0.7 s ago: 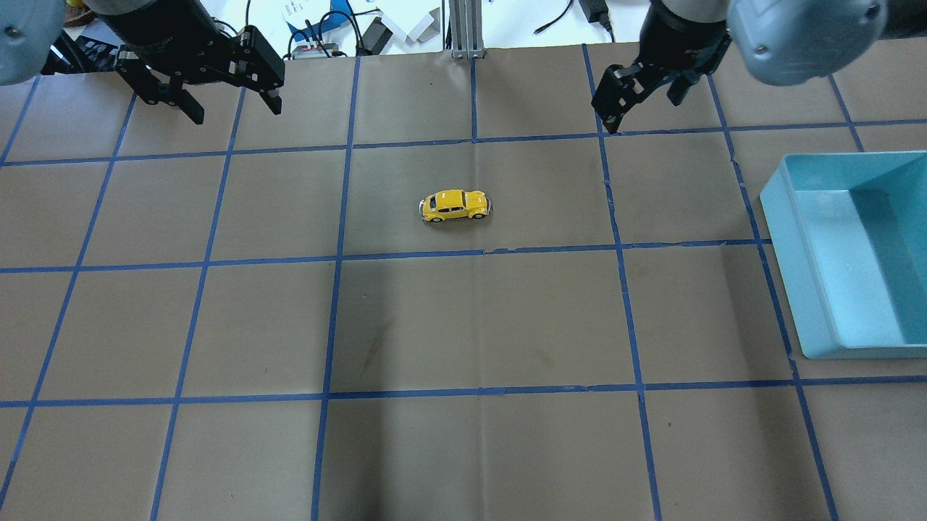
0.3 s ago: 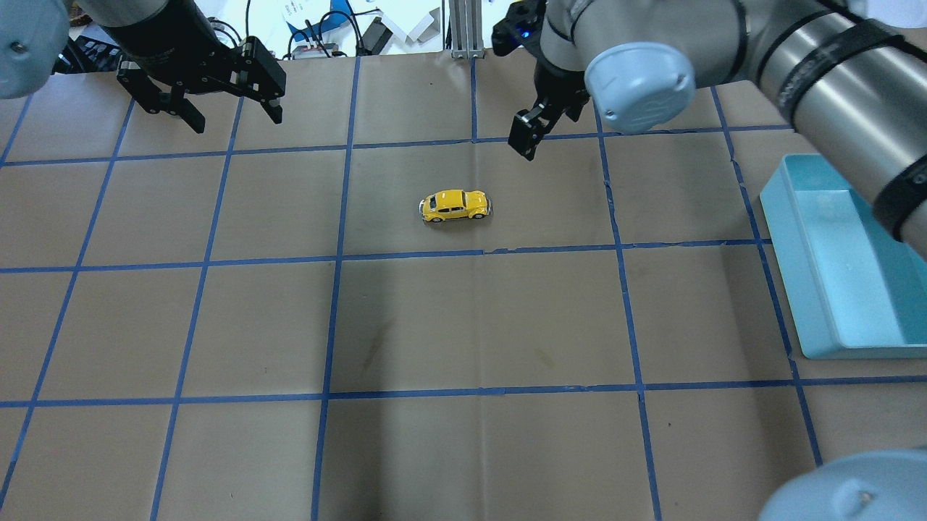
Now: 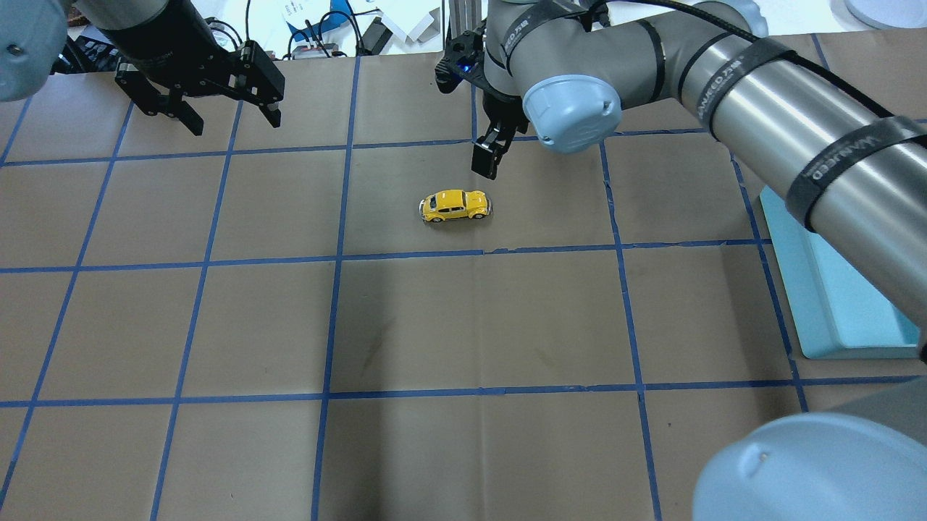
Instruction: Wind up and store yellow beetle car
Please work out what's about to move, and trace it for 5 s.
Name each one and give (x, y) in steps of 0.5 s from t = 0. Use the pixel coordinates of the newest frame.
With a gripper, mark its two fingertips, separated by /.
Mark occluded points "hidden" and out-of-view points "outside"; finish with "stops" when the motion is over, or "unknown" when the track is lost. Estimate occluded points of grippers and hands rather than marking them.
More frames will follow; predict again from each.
yellow beetle toy car: (455, 205) (455, 205) (455, 205) (457, 208) (458, 210) (466, 205) (519, 175) (632, 131) (774, 129) (875, 162) (880, 208)
robot's left gripper: (205, 130)/(275, 122) (204, 129)/(274, 123) (203, 126)/(274, 121) (194, 126)/(265, 119) (187, 125)/(257, 117) stops
robot's right gripper: (492, 174)/(521, 132) (470, 190)/(482, 145) (449, 203)/(454, 159) (445, 221)/(443, 179) (451, 232)/(449, 192) (461, 226)/(460, 204) (487, 191)/(486, 167) (621, 139)/(626, 113) (757, 129)/(773, 107) (895, 159)/(926, 148) (920, 229)/outside

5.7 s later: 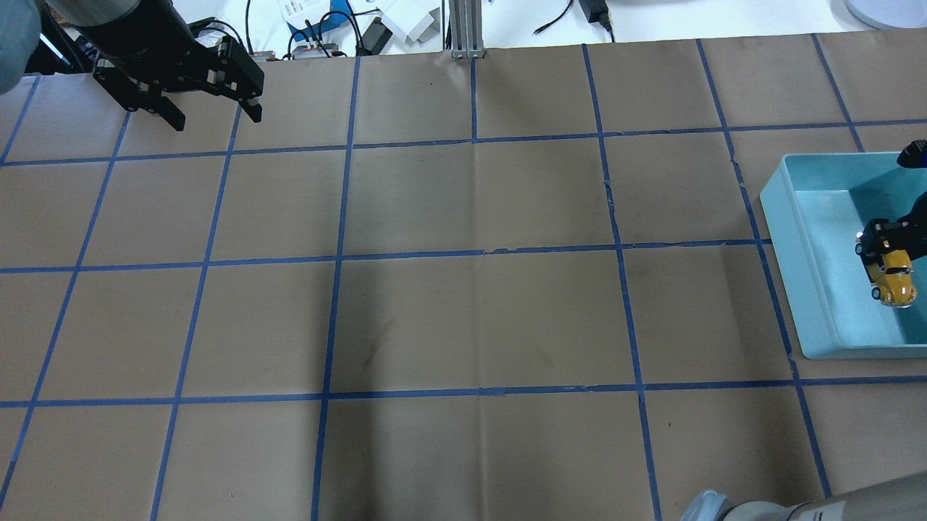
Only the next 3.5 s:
yellow beetle toy car: (888, 269) (877, 269) (867, 271) (859, 273) stops
robot's right gripper: (872, 257)/(905, 257) (862, 255)/(894, 253) (853, 259)/(884, 258) (848, 254)/(899, 254) (871, 212)/outside (796, 140)/(869, 138) (712, 111)/(788, 108) (696, 121)/(772, 118)

